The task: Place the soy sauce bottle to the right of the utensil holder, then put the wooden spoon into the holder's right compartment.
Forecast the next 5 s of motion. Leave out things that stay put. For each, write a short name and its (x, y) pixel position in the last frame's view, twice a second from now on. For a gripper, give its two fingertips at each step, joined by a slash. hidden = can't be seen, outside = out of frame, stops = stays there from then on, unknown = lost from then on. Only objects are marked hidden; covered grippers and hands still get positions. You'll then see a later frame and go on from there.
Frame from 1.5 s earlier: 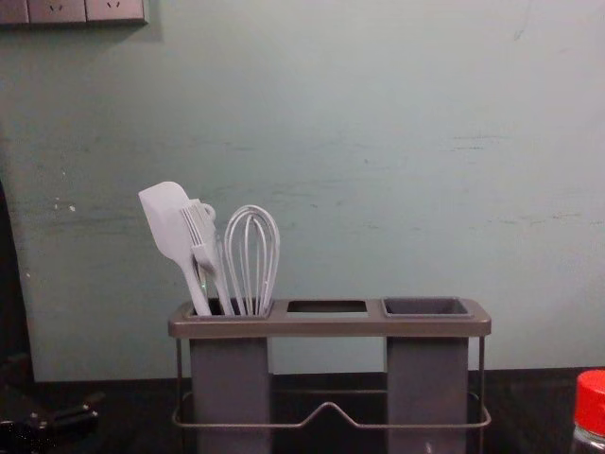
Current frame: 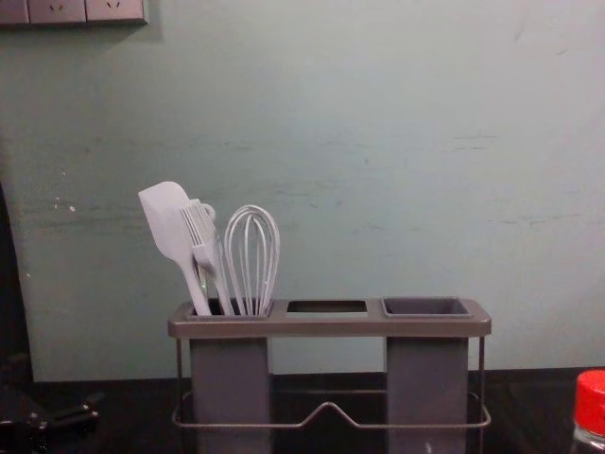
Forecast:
right gripper: outside outside outside outside outside outside (595, 338)/(603, 305) (562, 379)/(603, 343) (542, 399)/(598, 356) (534, 409)/(591, 360) (535, 415)/(592, 365)

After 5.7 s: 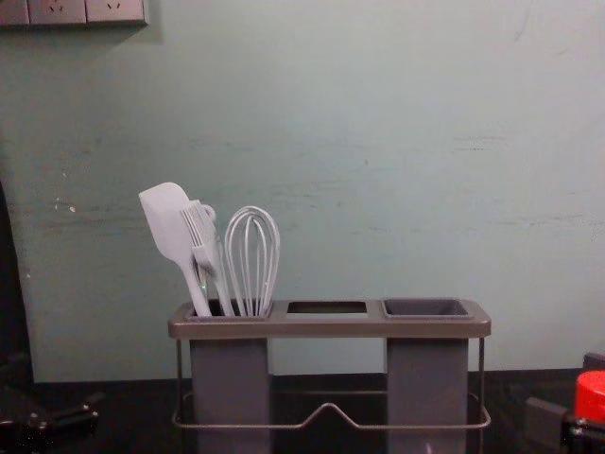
soy sauce bottle with red cap: (592, 418) (595, 415) (598, 413) (600, 410) (598, 405) (587, 393) (571, 383) (548, 377) (535, 382) (524, 385) (524, 385)
right gripper: (532, 418)/(589, 368) (546, 396)/(591, 356) (559, 373)/(593, 343) (574, 348)/(598, 328) (578, 326)/(599, 311) (557, 316)/(583, 302) (535, 306)/(564, 293) (515, 298)/(544, 287) (504, 293)/(540, 283) (497, 246)/(562, 230) (500, 246)/(567, 219)

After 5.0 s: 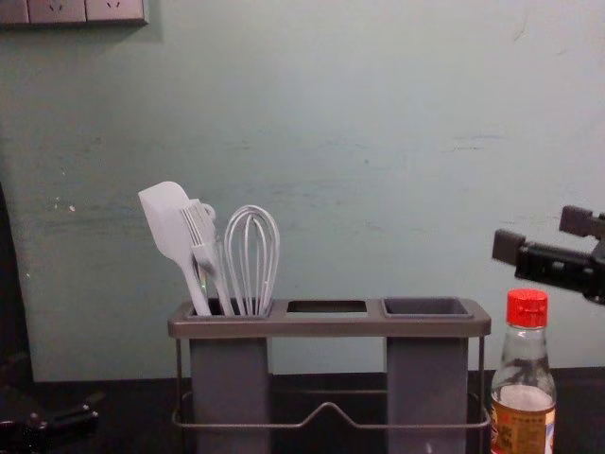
right gripper: (500, 246)/(567, 219) (499, 319)/(563, 301) (498, 393)/(559, 382) (498, 422)/(558, 414) (520, 441)/(575, 437) outside outside outside outside outside outside

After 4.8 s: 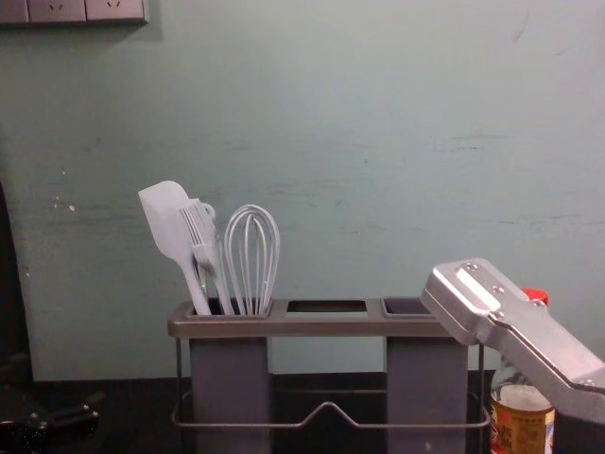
wooden spoon: hidden hidden hidden (537, 363) (533, 336) (529, 308) (520, 271) (492, 199) (452, 146) (422, 142) (404, 168)
right gripper: outside outside outside (445, 318)/(531, 288) (443, 276)/(534, 250) (441, 233)/(537, 211) (435, 186)/(533, 166) (418, 116)/(505, 98) (386, 68)/(464, 51) (364, 72)/(434, 54) (350, 103)/(417, 81)

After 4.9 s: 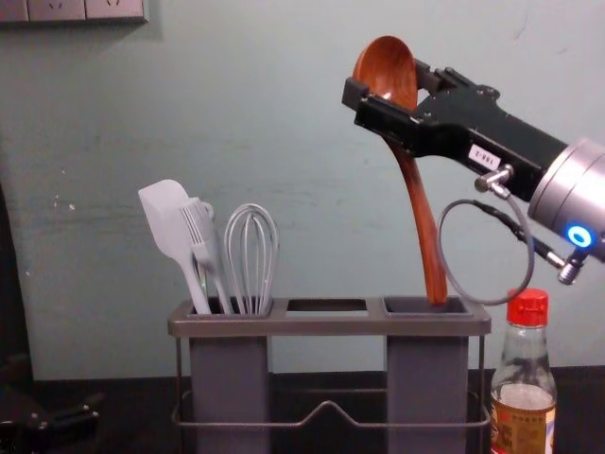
wooden spoon: (405, 159) (403, 202) (413, 249) (409, 299) (407, 319) stops
right gripper: (350, 94)/(418, 73) (349, 138)/(415, 115) (361, 184)/(426, 162) (369, 183)/(436, 160) (402, 145)/(476, 125) (515, 120)/(563, 103) (582, 193)/(603, 176) (592, 316)/(603, 297) (596, 367)/(603, 347) stops

